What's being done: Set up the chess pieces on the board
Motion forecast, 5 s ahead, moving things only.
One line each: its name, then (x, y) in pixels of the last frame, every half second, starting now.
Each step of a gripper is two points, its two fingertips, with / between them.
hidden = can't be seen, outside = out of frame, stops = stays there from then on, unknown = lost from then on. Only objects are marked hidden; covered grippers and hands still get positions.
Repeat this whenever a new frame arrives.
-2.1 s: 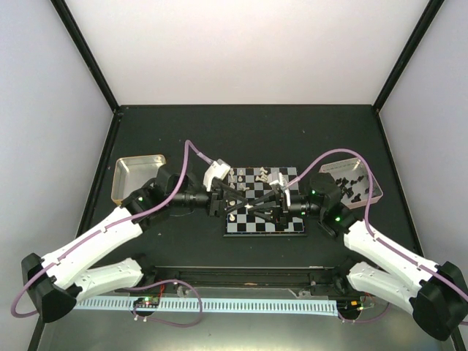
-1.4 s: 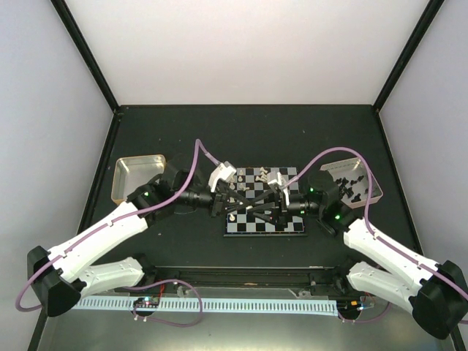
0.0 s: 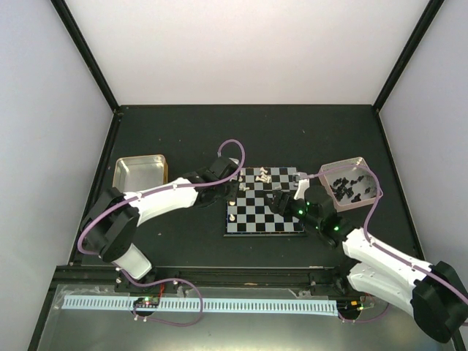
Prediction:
robot's left gripper: (231, 187)/(233, 188) (231, 189)/(233, 190) (231, 191)/(233, 191) (229, 190)/(235, 192) (226, 182)/(236, 185) (200, 173)/(216, 175) (176, 172)/(193, 174) (176, 175)/(194, 178) stops
robot's right gripper: (264, 193)/(278, 194) (262, 195)/(278, 196) (261, 196)/(276, 197) (261, 196)/(276, 197) (261, 196)/(276, 197) (257, 187)/(271, 188) (247, 182)/(252, 182) (247, 185)/(250, 185) (243, 193)/(248, 192) (240, 202)/(249, 199) (243, 206)/(250, 204)

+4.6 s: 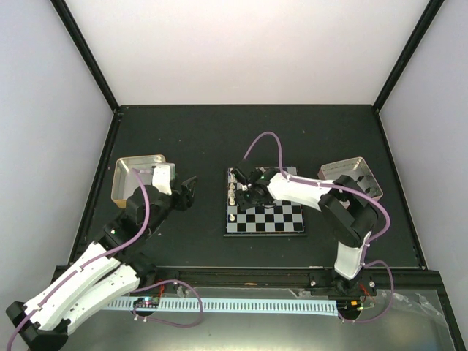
robot's left gripper: (177, 176)/(196, 179) (178, 176)/(196, 179) (186, 179)/(204, 182) (220, 189)/(231, 191) (240, 192)/(244, 193) (243, 192)/(244, 192) (242, 187)/(243, 187) (246, 189)/(247, 189) (242, 194)/(243, 195) stops
robot's right gripper: (240, 203)/(250, 200) (243, 206)/(249, 204) (246, 206)/(249, 205) (244, 195)/(246, 193) (243, 194)/(245, 192) (244, 194)/(245, 192) (248, 200)/(261, 189) (275, 191)/(293, 191) (279, 193)/(298, 195) stops

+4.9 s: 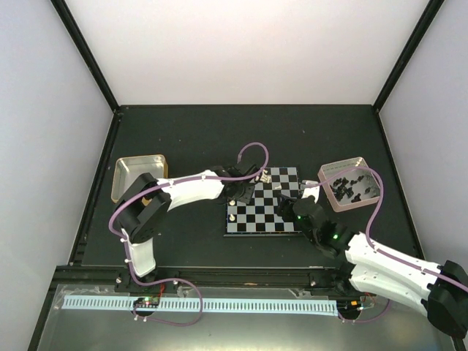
robot's left gripper: (242, 192)/(243, 192) (241, 192)/(243, 193) (240, 193)/(244, 194) (235, 173)/(244, 176) (202, 173)/(215, 176) (192, 171)/(206, 175) (194, 172)/(208, 176) stops
robot's right gripper: (278, 195)/(297, 197) (278, 196)/(296, 198) (277, 196)/(296, 198) (280, 183)/(297, 186) (276, 176)/(287, 177) (275, 182)/(280, 182) (279, 186)/(284, 186) (276, 192)/(284, 193) (267, 199)/(277, 198) stops

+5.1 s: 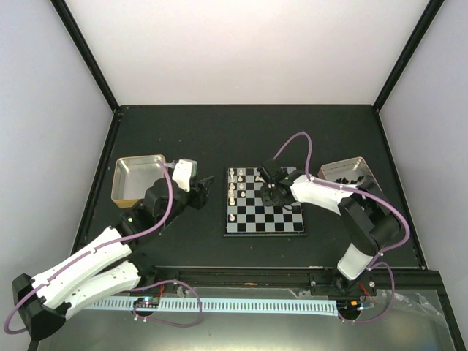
robot's left gripper: (197, 174)/(212, 178) (203, 177)/(219, 182) (237, 180)/(246, 185) (251, 193)/(254, 194) (251, 189)/(251, 189) (239, 188)/(240, 188) (241, 198)/(242, 199) (243, 200)/(244, 200) (242, 200)/(245, 201) (240, 197)/(246, 199) (226, 176)/(238, 180)
robot's right gripper: (269, 199)/(273, 199) (266, 194)/(268, 193) (251, 195)/(252, 193) (252, 199)/(252, 196) (251, 201)/(257, 187) (267, 191)/(281, 188) (276, 195)/(291, 199) (274, 200)/(289, 203) (273, 202)/(288, 205) (271, 202)/(286, 205) (268, 187)/(284, 190)

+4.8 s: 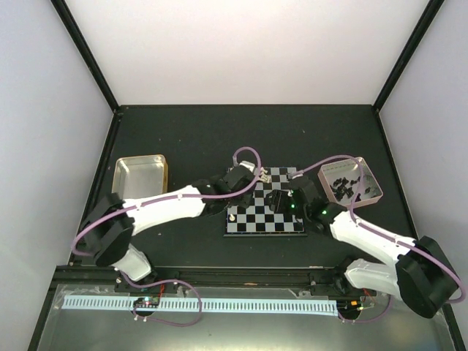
white pawn: (268, 179) hidden hidden hidden hidden hidden (247, 211) hidden hidden hidden hidden
robot's left gripper: (240, 187)/(249, 190) (198, 176)/(214, 178) (182, 177)/(199, 178) (182, 179)/(199, 180) (183, 180)/(199, 181) (202, 188)/(217, 193) (230, 203)/(240, 211) (238, 209)/(242, 213) (238, 209)/(240, 210) (239, 206)/(240, 207) (241, 212)/(242, 212)
robot's right gripper: (267, 196)/(282, 199) (267, 177)/(280, 179) (266, 179)/(275, 180) (268, 177)/(275, 178) (271, 178)/(274, 178) (267, 186)/(269, 187) (245, 208)/(246, 210) (239, 207)/(240, 209) (239, 206)/(240, 208) (241, 201)/(247, 210) (271, 193)/(279, 202)

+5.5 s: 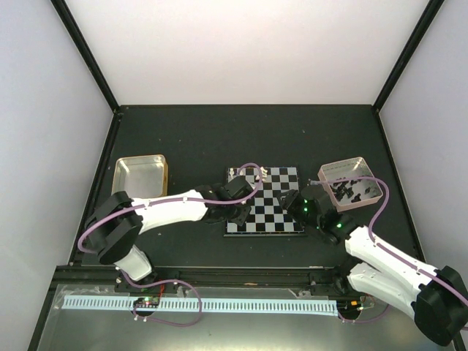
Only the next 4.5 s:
robot's left gripper: (243, 213)/(244, 213) (240, 212)/(241, 213) (241, 210)/(243, 210) (238, 208)/(244, 211) (217, 179)/(230, 184) (169, 173)/(189, 179) (169, 174)/(190, 179) stops
robot's right gripper: (278, 195)/(287, 204) (278, 196)/(287, 204) (278, 196)/(287, 205) (278, 197)/(287, 205) (274, 190)/(286, 196) (262, 175)/(276, 176) (258, 172)/(271, 173) (262, 179)/(273, 179) (264, 184)/(276, 183) (270, 189)/(284, 189)

